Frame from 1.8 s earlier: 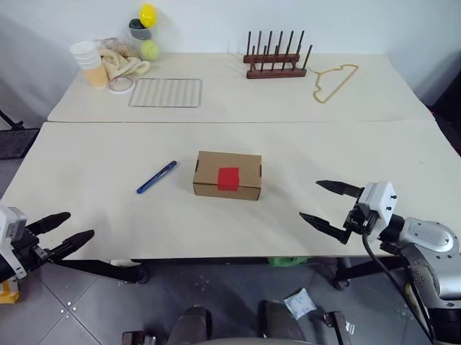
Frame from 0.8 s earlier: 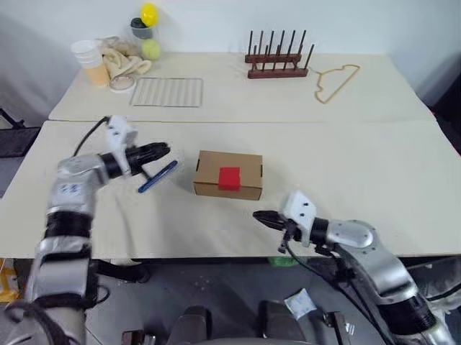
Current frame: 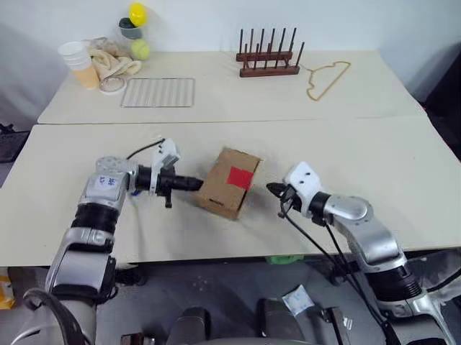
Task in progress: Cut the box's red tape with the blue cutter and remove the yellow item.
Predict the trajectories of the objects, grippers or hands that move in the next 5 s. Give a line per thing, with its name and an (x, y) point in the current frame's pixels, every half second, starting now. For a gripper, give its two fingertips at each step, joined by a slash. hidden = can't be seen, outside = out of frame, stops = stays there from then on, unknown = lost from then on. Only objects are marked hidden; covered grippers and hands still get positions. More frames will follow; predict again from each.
cardboard box with red tape: (228, 183) (236, 183) (240, 183) (244, 183) (242, 184) (239, 184) (241, 184) (245, 184) (249, 183) stops
blue cutter: (151, 179) (151, 179) (152, 179) (157, 177) (155, 179) (151, 180) (153, 180) (171, 203) (221, 233) (244, 240) (245, 239)
left gripper: (204, 183)/(203, 187) (216, 188)/(217, 192) (157, 193)/(168, 201) (35, 211)/(63, 223) (83, 197)/(109, 211) (137, 179)/(156, 193) (143, 183)/(153, 192) (161, 203)/(162, 211) (209, 229)/(209, 238) (232, 235)/(232, 245) (232, 236)/(232, 245)
right gripper: (267, 185)/(266, 187) (271, 174)/(269, 177) (280, 167)/(276, 184) (286, 166)/(276, 209) (286, 166)/(277, 212) (288, 168)/(279, 213) (289, 168)/(278, 213) (286, 180)/(279, 228) (281, 213)/(278, 246) (276, 231)/(273, 242) (267, 235)/(266, 238)

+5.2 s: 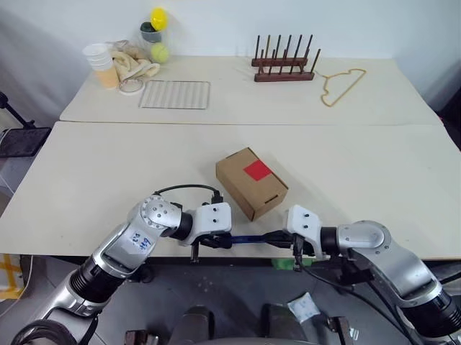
blue cutter: (245, 239) (246, 239) (243, 241) (254, 221) (259, 226) (259, 226) (257, 226) (268, 225) (281, 224) (295, 224) (299, 191)
left gripper: (232, 236)/(232, 245) (233, 236)/(233, 245) (230, 236)/(230, 246) (246, 215)/(244, 224) (254, 220)/(251, 229) (254, 220)/(251, 229) (254, 219)/(251, 229) (232, 208)/(232, 223) (206, 195)/(209, 217) (180, 183)/(185, 211) (202, 172)/(206, 186)
right gripper: (264, 236)/(262, 239) (245, 236)/(244, 240) (255, 234)/(254, 238) (274, 209)/(264, 224) (268, 218)/(252, 227) (264, 222)/(252, 229) (261, 225)/(256, 229) (273, 224)/(268, 228) (288, 223)/(284, 227) (303, 221)/(300, 226) (306, 189)/(302, 194)

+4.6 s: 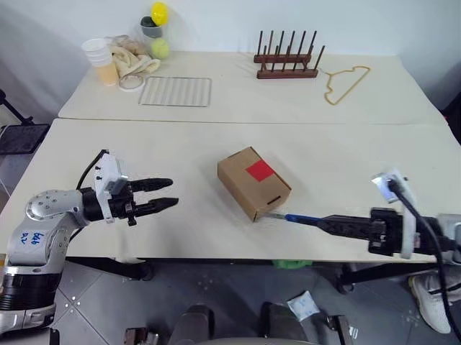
blue cutter: (309, 221) (296, 183) (284, 146) (280, 150) (279, 149) (278, 151) (278, 154) (279, 149) (282, 144) (275, 154) (277, 153)
left gripper: (173, 181)/(179, 201) (210, 170)/(213, 182) (246, 160)/(247, 164) (248, 165)/(249, 169) stops
right gripper: (320, 219)/(316, 224) (303, 181)/(299, 186) (286, 143)/(282, 148) (282, 147)/(278, 152) (282, 146)/(278, 151) (281, 148)/(277, 153) (281, 151)/(277, 156) (282, 146)/(278, 151) (285, 141)/(280, 146) (278, 151)/(273, 156) (280, 150)/(276, 155)

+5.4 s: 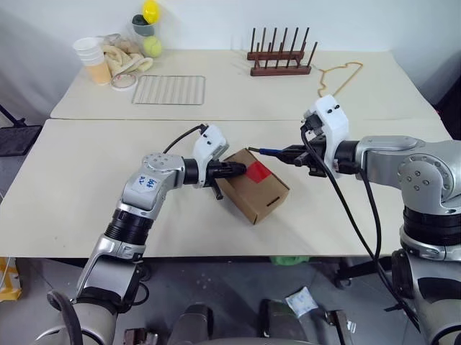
blue cutter: (277, 153) (278, 149) (277, 154) (278, 161) (282, 170) (290, 180) (315, 173) (353, 155) (375, 188) (378, 189) (380, 190)
left gripper: (246, 167)/(246, 171) (246, 167)/(246, 171) (246, 167)/(246, 171) (246, 167)/(246, 171) (246, 170)/(246, 175) (246, 171)/(246, 176) (246, 168)/(246, 173) (234, 166)/(235, 170) (191, 178)/(192, 182) (186, 196)/(187, 201) (221, 197)/(223, 201)
right gripper: (280, 150)/(276, 155) (281, 146)/(277, 151) (280, 151)/(276, 157) (281, 159)/(277, 164) (287, 167)/(282, 172) (296, 177)/(291, 182) (323, 171)/(319, 176) (361, 153)/(356, 158) (380, 182)/(370, 189) (361, 158)/(351, 172) (285, 186)/(284, 189)

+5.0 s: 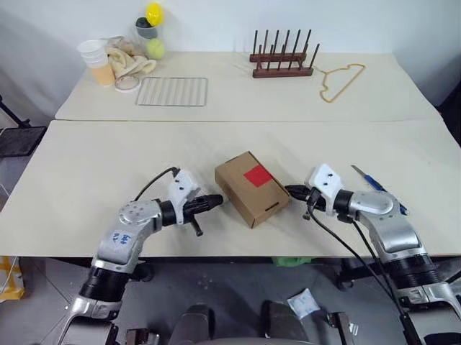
cardboard box with red tape: (252, 189) (249, 195) (249, 198) (251, 199) (249, 199) (250, 199) (252, 199) (257, 199) stops
left gripper: (221, 197)/(223, 201) (225, 196)/(226, 200) (224, 209)/(225, 213) (197, 184)/(197, 188) (246, 183)/(246, 187) (248, 185)/(248, 190) (249, 188)/(249, 192) stops
right gripper: (285, 186)/(284, 189) (274, 201)/(273, 204) (273, 205)/(272, 208) (301, 182)/(290, 196) (293, 178)/(272, 189) (292, 178)/(272, 192) (290, 179)/(271, 194) (294, 187)/(273, 203) (297, 188)/(277, 204) (295, 186)/(277, 199) (279, 194)/(274, 199)

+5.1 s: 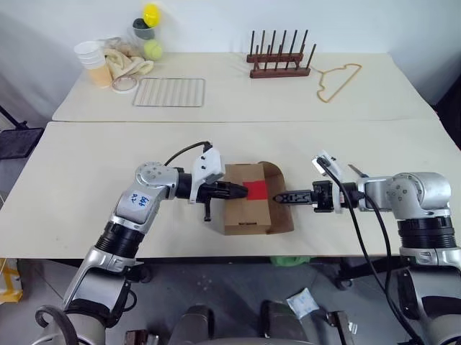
cardboard box with red tape: (256, 199) (256, 199) (256, 199) (279, 193) (301, 188) (318, 183) (316, 182) (312, 182) (309, 182) (309, 187) (311, 192)
blue cutter: (377, 189) (377, 189) (377, 189) (380, 190) (382, 190) (385, 190) (385, 190) (383, 189) (382, 188) (383, 189) (387, 190)
yellow mango-shaped item: hidden hidden hidden hidden hidden hidden hidden hidden (297, 196) (292, 200) (282, 208)
left gripper: (248, 190)/(248, 194) (247, 190)/(247, 194) (247, 190)/(247, 195) (258, 191)/(259, 195) (269, 191)/(270, 195) (277, 190)/(278, 195) (271, 188)/(272, 193) (258, 194)/(259, 199) (283, 183)/(283, 187) (284, 187)/(284, 191) (249, 209)/(249, 213)
right gripper: (276, 196)/(273, 199) (274, 198)/(272, 201) (274, 201)/(271, 204) (296, 188)/(292, 192) (318, 175)/(314, 179) (335, 163)/(331, 168) (329, 161)/(325, 166) (325, 158)/(320, 163) (324, 157)/(319, 162) (333, 162)/(329, 166) (349, 169)/(344, 173)

